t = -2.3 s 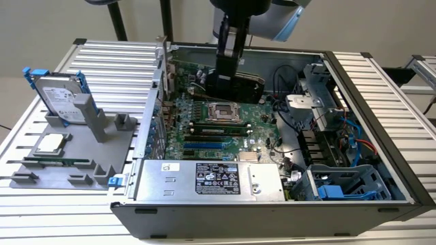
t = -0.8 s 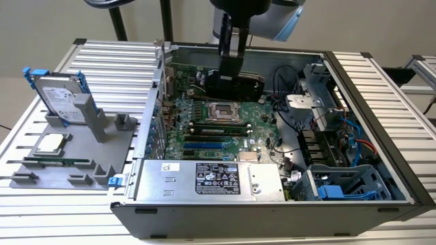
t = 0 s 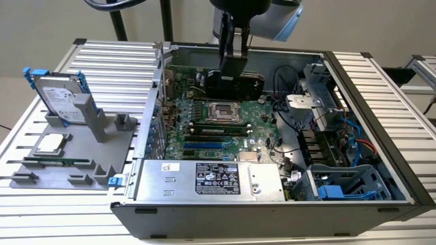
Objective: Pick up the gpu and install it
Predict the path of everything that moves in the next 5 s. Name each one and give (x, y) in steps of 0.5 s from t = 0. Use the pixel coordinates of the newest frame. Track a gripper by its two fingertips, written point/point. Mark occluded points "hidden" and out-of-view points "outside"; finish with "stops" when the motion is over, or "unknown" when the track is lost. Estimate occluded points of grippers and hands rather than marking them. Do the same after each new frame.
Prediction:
graphics card with black fan shroud: (215, 84) (215, 84) (215, 84) (215, 85) (215, 86) (216, 87) (216, 88) (217, 90) (217, 91) (219, 92) (222, 93)
gripper: (225, 85)/(225, 85) (225, 85)/(225, 85) (225, 85)/(225, 85) (225, 85)/(225, 85) (226, 86)/(226, 86) (226, 87)/(226, 87) (226, 89)/(226, 89) (227, 91)/(227, 91) (227, 92)/(227, 92) (229, 93)/(229, 93) (232, 94)/(232, 94)

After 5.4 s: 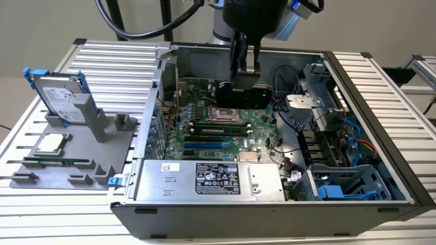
graphics card with black fan shroud: (224, 94) (227, 95) (229, 95) (232, 96) (233, 97) (233, 98) stops
gripper: (234, 94)/(234, 94) (237, 95)/(237, 95) (240, 96)/(240, 96) (242, 97)/(242, 97) (243, 98)/(243, 98) (244, 99)/(244, 99) stops

